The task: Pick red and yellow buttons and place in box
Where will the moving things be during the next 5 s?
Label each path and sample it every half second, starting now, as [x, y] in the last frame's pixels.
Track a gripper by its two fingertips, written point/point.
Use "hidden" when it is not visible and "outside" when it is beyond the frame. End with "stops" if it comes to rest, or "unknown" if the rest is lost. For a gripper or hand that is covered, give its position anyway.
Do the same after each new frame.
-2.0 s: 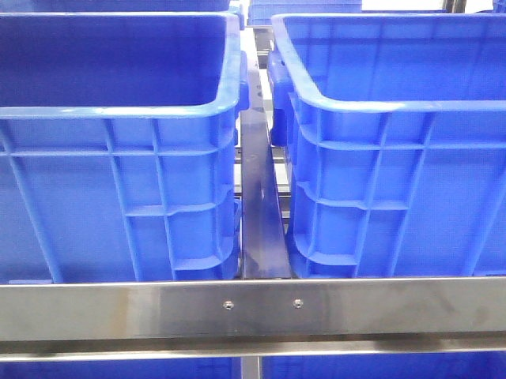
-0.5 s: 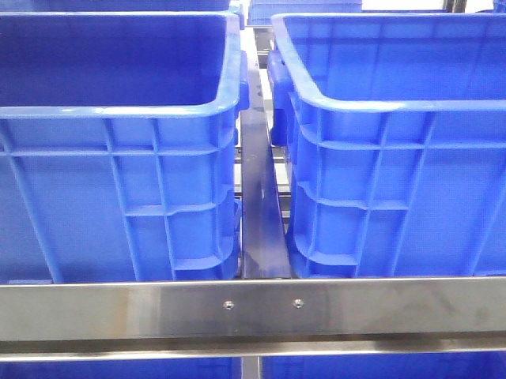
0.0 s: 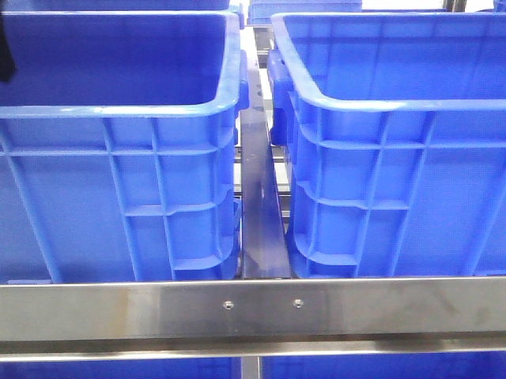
yellow push button: hidden hidden hidden hidden [83, 45] [190, 29] [247, 30] stops
left gripper: [0, 87]/[8, 79] [0, 138]/[36, 133] [0, 154]/[24, 142] [8, 123]/[37, 109] [64, 74]/[97, 52] [164, 61]/[200, 34] [219, 65]/[256, 36] stops

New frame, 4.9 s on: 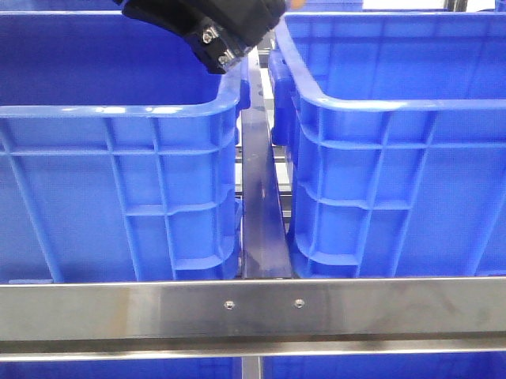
yellow push button: [250, 31] [250, 31] [250, 32] [249, 32] [295, 36] [373, 42] [451, 49] [431, 77] [410, 106] [402, 117] [402, 117]
left gripper: [221, 66]/[259, 37] [220, 66]/[259, 38] [220, 67]/[259, 39] [217, 65]/[268, 32] [216, 63]/[274, 28] [216, 62]/[277, 26] stops
right gripper: outside outside [265, 0]/[263, 30] [261, 4]/[267, 24] [300, 10]/[311, 25] [367, 15]/[383, 31] [434, 21]/[454, 38] [410, 51]/[441, 64] [386, 82]/[427, 89] [400, 68]/[433, 72] [423, 41]/[444, 44]

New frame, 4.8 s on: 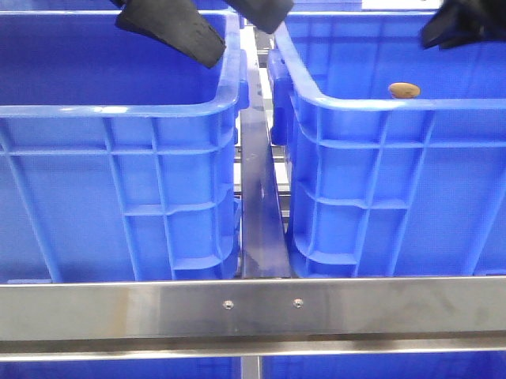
red push button: hidden hidden hidden hidden hidden hidden hidden hidden hidden [117, 107] [152, 28]
left gripper: [217, 60]/[280, 25] [217, 60]/[280, 25] [217, 60]/[280, 25] [191, 45]/[253, 10] [89, 45]/[165, 24] [54, 93]/[136, 78] [48, 145]/[132, 133] [63, 160]/[142, 149] [89, 160]/[130, 149] [96, 134]/[126, 123] [133, 53]/[161, 32]

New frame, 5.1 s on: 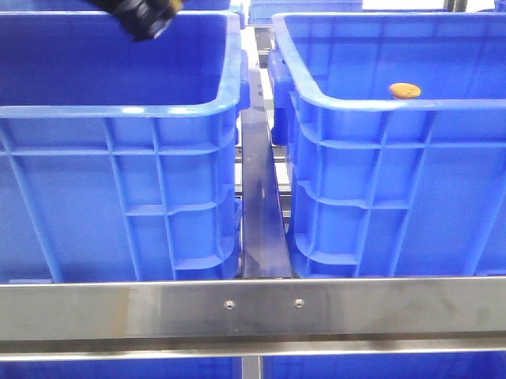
red push button: [161, 8] hidden [273, 0] [273, 0] [273, 0] [273, 0] [273, 0] [273, 0] [289, 0] [406, 22] [498, 47]
left gripper: [142, 34]/[170, 11] [209, 11]/[242, 2] [250, 21]/[284, 0] [257, 25]/[291, 0] [257, 25]/[291, 0] [257, 25]/[291, 0] [256, 24]/[291, 0] [248, 22]/[299, 0] [244, 21]/[305, 0] stops
right gripper: outside outside outside outside outside [304, 0]/[308, 0] [301, 0]/[306, 0] [299, 0]/[304, 0] [324, 0]/[330, 0] [422, 4]/[428, 11] [494, 16]/[504, 27]

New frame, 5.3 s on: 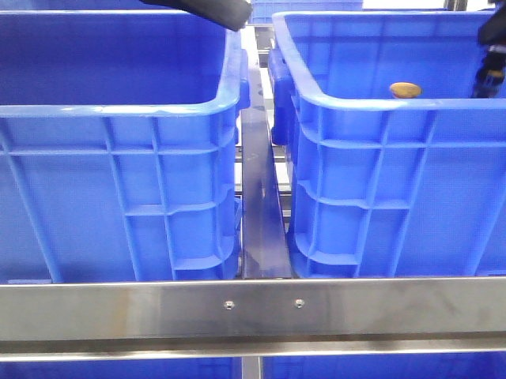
red push button: [493, 68] [481, 102] [476, 118] stops
right gripper: [480, 38]/[502, 46] [467, 70]/[494, 78] [453, 87]/[500, 95] [466, 32]/[504, 38] outside outside outside outside outside outside outside

